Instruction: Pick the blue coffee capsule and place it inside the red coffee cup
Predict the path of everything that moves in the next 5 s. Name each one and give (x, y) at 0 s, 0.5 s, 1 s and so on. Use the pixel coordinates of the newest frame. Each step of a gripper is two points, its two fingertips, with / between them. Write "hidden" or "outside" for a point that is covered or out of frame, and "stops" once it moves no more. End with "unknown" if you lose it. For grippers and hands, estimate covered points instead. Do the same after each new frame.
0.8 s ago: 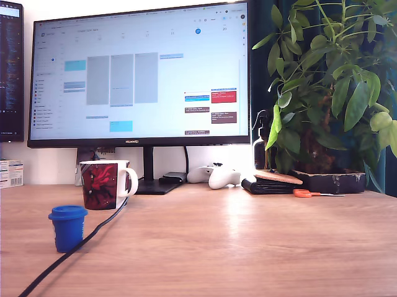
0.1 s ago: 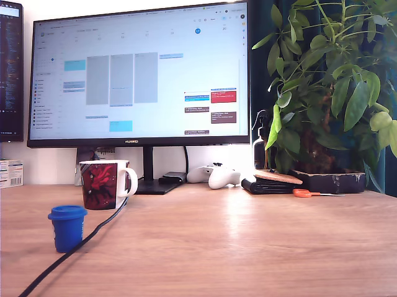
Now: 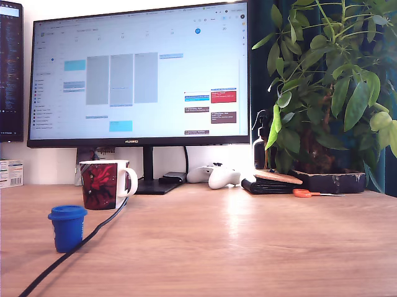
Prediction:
blue coffee capsule: (68, 228) (68, 228) (68, 228) (68, 228) (68, 228) (64, 226) (67, 223) (107, 143) (97, 118) (97, 134) (94, 145)
gripper: outside outside outside/(20, 86) (37, 164)/(71, 151) (53, 216)/(87, 213) (57, 230)/(82, 229) (70, 225)/(85, 223) (115, 137)/(129, 135) (94, 112)/(108, 110) (98, 138)/(112, 137) (94, 149)/(108, 147)

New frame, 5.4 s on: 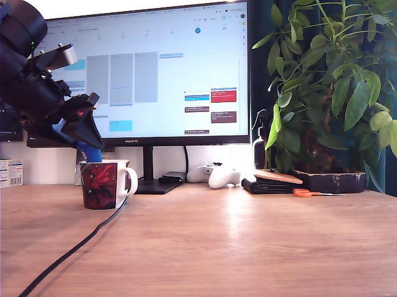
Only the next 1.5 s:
gripper: (91, 151)/(105, 150) (91, 151)/(108, 149) (100, 127)/(104, 127) (42, 87)/(42, 87)

